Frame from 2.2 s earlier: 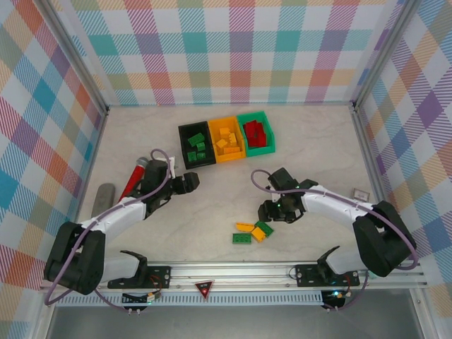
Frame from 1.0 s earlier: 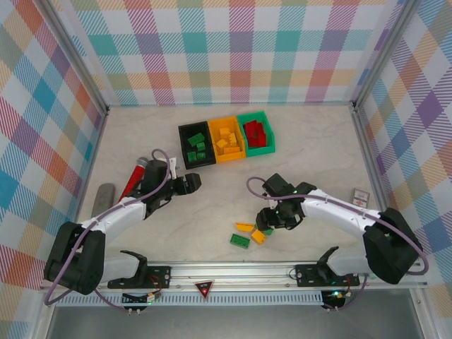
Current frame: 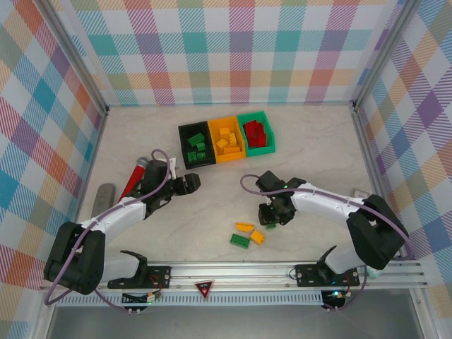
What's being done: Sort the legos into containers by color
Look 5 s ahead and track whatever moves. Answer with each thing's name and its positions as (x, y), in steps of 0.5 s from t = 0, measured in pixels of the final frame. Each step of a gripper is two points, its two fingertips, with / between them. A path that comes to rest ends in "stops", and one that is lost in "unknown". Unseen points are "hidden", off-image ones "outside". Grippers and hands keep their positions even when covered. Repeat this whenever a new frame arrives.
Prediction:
green lego brick: (268, 222) hidden hidden hidden hidden hidden (191, 147) stops
robot's left gripper: (183, 182)/(198, 179) (176, 185)/(192, 182) (173, 185)/(189, 181) stops
robot's right gripper: (264, 222)/(272, 221) (237, 188)/(245, 187) (205, 161)/(212, 160) (189, 147)/(198, 145) (186, 153)/(199, 149) (191, 171)/(203, 166) (211, 201)/(223, 193) (226, 218)/(238, 209) (236, 233)/(248, 223) (236, 243)/(248, 233) (233, 246)/(244, 235)

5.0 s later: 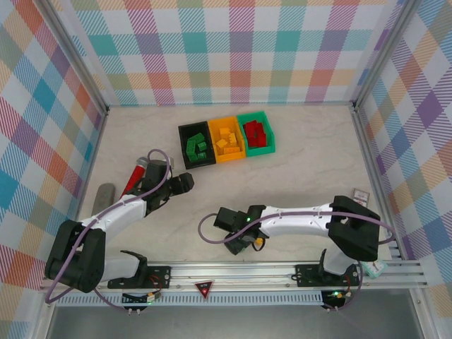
green lego brick: hidden hidden hidden hidden (214, 191) (197, 144) stops
robot's left gripper: (173, 184)/(189, 179) (173, 184)/(189, 179) (173, 184)/(189, 179) (172, 184)/(188, 179) (170, 183)/(186, 178) (167, 182)/(183, 177) (167, 183)/(184, 178) (168, 184)/(184, 179) (170, 185)/(186, 179) (178, 184)/(193, 179) (183, 184)/(197, 180)
robot's right gripper: (233, 246)/(244, 235) (233, 246)/(241, 240) (232, 244)/(237, 240) (225, 231)/(230, 227) (207, 195)/(213, 192) (194, 155)/(200, 153) (191, 136)/(197, 134) (194, 143)/(204, 140) (203, 161)/(213, 156) (227, 192)/(237, 187) (238, 214)/(250, 207)

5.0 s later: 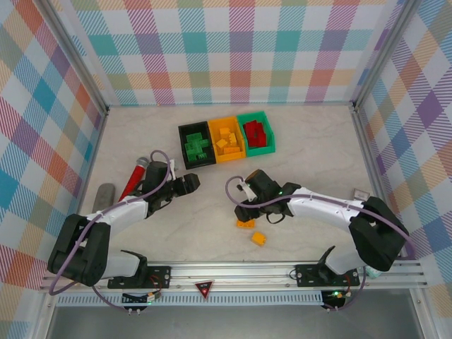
long yellow lego brick: (245, 223) (245, 223) hidden hidden hidden (236, 202) (232, 169) hidden hidden (231, 145) (231, 145)
robot's left gripper: (183, 184)/(197, 180) (183, 184)/(197, 180) (183, 184)/(197, 180) (183, 184)/(197, 180) (183, 184)/(197, 180) (183, 184)/(197, 180) (183, 184)/(197, 180) (183, 185)/(197, 180) (184, 185)/(198, 181) (184, 185)/(198, 180) (209, 192)/(224, 193)
robot's right gripper: (239, 214)/(250, 208) (241, 228)/(251, 219) (242, 229)/(251, 221) (244, 226)/(249, 221) (239, 222)/(245, 217) (233, 209)/(239, 205) (226, 176)/(233, 174) (222, 148)/(228, 147) (217, 143)/(228, 141) (229, 166)/(241, 163) (252, 182)/(265, 179)

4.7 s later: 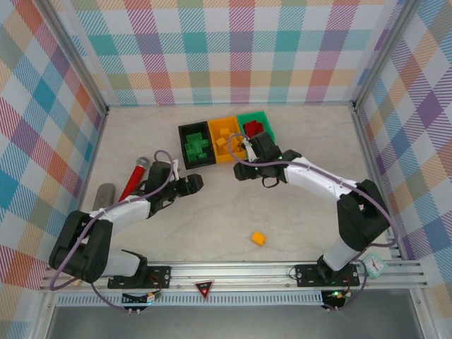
small yellow lego brick: (258, 239) hidden hidden hidden hidden hidden hidden hidden hidden hidden (226, 131)
robot's left gripper: (188, 185)/(202, 181) (227, 203)/(242, 207) (258, 226)/(274, 239) (253, 232)/(263, 240) (252, 225)/(261, 231) (238, 167)/(249, 169) (229, 136)/(239, 137) (220, 129)/(238, 130) (189, 149)/(210, 149) (141, 167)/(167, 160) (125, 184)/(150, 175)
robot's right gripper: (238, 171)/(251, 168) (260, 183)/(273, 182) (268, 179)/(281, 181) (267, 180)/(280, 181) (266, 178)/(279, 180) (266, 179)/(278, 181) (265, 179)/(277, 181) (265, 179)/(277, 181) (269, 176)/(282, 178) (292, 156)/(318, 160) (317, 167)/(342, 173)

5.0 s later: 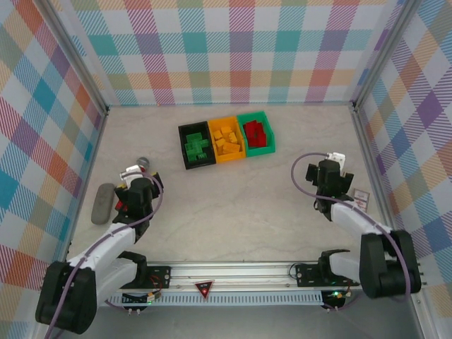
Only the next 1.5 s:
robot's left gripper: (125, 184)/(150, 175) (134, 178)/(158, 172) (145, 166)/(169, 164) (145, 166)/(169, 164)
robot's right gripper: (317, 167)/(342, 173) (301, 166)/(325, 167) (298, 163)/(321, 163) (297, 163)/(319, 163)

